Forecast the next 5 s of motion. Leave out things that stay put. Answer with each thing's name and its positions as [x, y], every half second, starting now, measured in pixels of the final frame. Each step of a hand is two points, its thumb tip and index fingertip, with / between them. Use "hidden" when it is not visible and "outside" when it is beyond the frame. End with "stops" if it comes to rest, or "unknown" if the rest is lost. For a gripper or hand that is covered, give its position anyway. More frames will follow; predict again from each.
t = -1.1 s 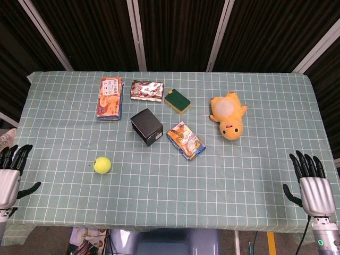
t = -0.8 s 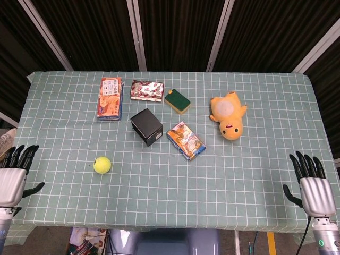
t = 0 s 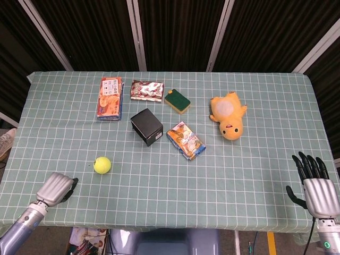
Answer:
yellow tennis ball: [102, 165] [102, 165] [107, 158] [115, 149] [114, 150] [121, 145] [128, 139] [134, 134] [139, 130] hidden hidden
left robot hand: [77, 180]/[72, 184] [93, 176]/[87, 178] [100, 167]/[95, 170] [105, 160]/[99, 164] [105, 154]/[100, 158] [113, 150]/[108, 153] [122, 145]/[117, 148] [129, 141]/[125, 143] [137, 138]/[132, 139] [136, 142]/[140, 136] [134, 149]/[143, 134]
right robot hand: [287, 186]/[293, 156] [294, 185]/[301, 154] [297, 185]/[307, 154] [300, 184]/[309, 153] [303, 182]/[313, 151] [304, 182]/[315, 151] [306, 182]/[317, 151] stops

